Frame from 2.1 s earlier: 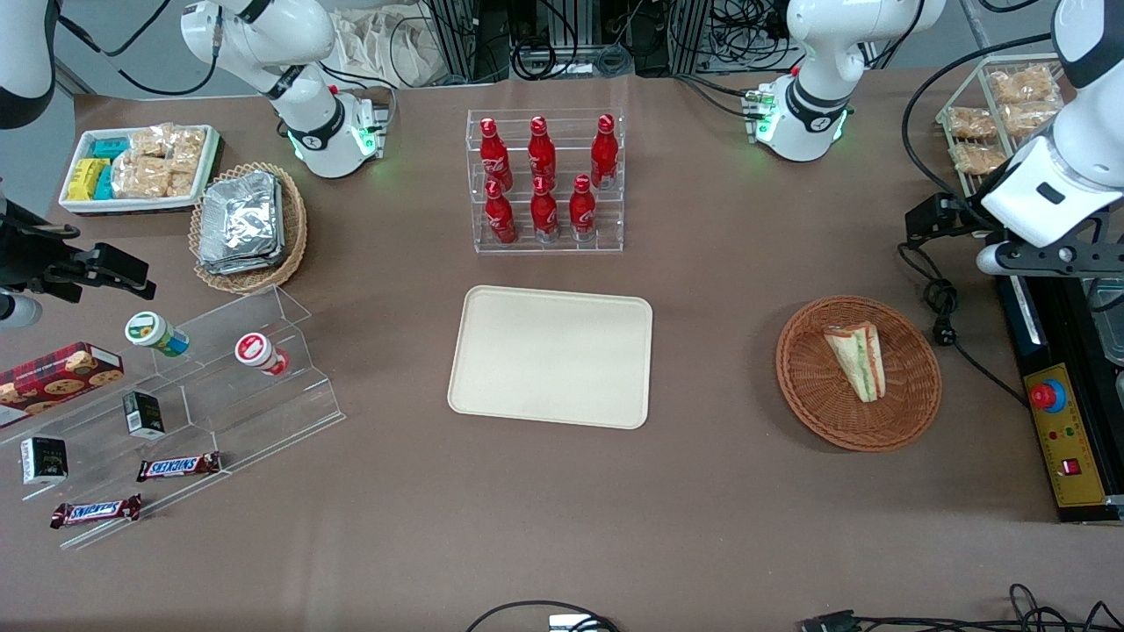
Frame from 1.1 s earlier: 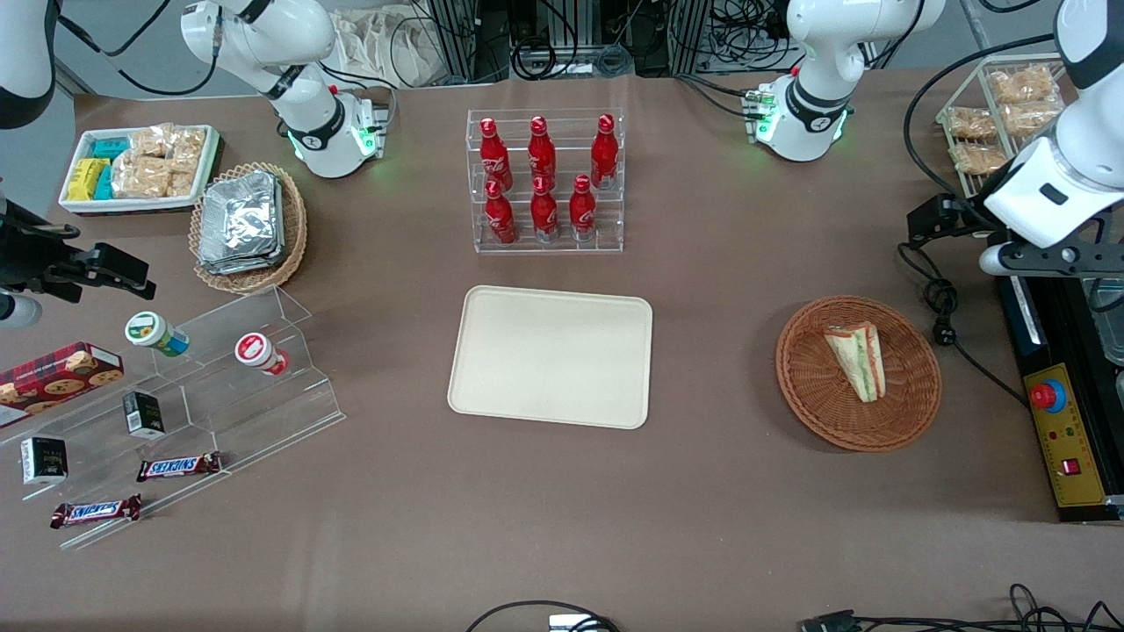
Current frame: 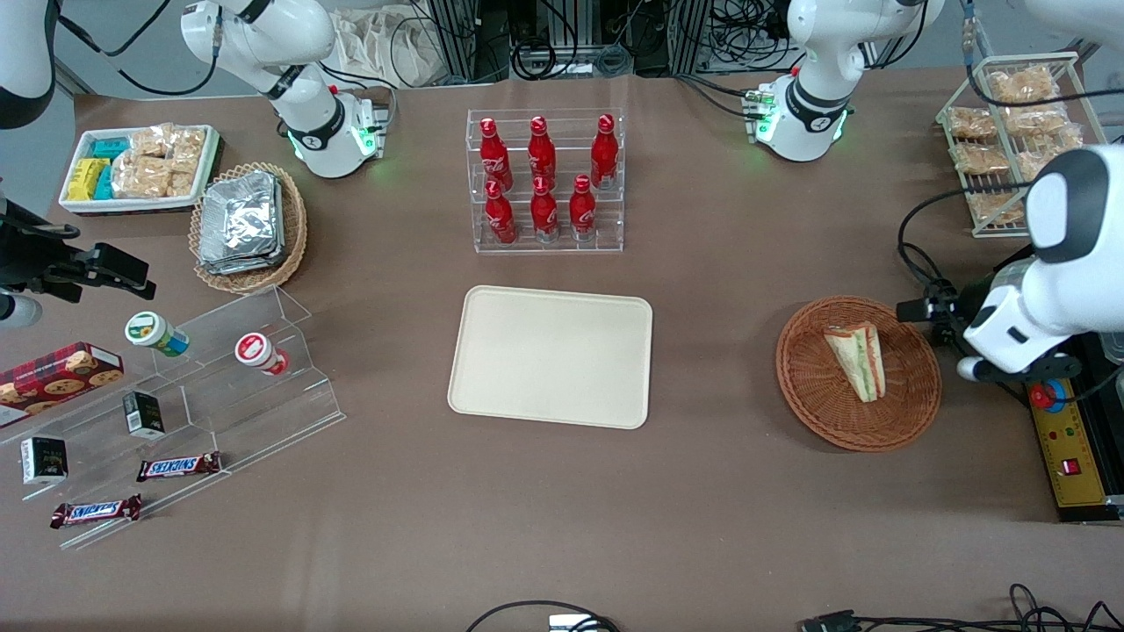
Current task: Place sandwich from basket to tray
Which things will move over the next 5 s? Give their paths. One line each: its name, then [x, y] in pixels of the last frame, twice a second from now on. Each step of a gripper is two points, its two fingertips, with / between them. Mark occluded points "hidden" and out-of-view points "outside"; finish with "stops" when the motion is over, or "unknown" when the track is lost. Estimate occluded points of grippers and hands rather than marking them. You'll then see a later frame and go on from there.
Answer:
wrapped triangular sandwich: [857, 360] [857, 360] [857, 360] [857, 360] [855, 353] [853, 345] [835, 336] [747, 323] hidden hidden hidden
gripper: [901, 314]/[959, 310] [866, 341]/[916, 336] [851, 352]/[896, 345] [840, 355]/[883, 346] [843, 357]/[867, 351] [863, 348]/[875, 346] [816, 336]/[828, 336] [721, 318]/[731, 319] [665, 325]/[674, 327] [631, 334]/[640, 336] [621, 334]/[629, 336]

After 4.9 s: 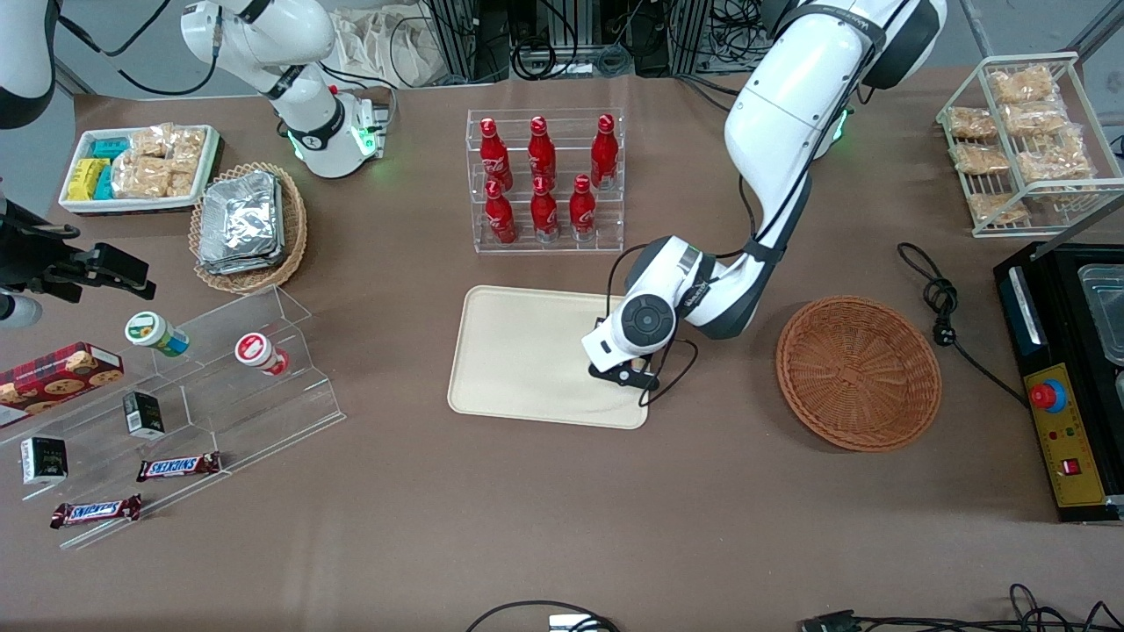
gripper: [623, 335]/[631, 337] [610, 333]/[620, 335] [598, 337]/[632, 343] [655, 339]/[706, 348] [742, 317]/[804, 325] [823, 263]/[897, 268] [857, 250]/[931, 256] [864, 242]/[938, 246] [889, 239]/[964, 241] [905, 246]/[979, 246] [927, 247]/[1002, 248]

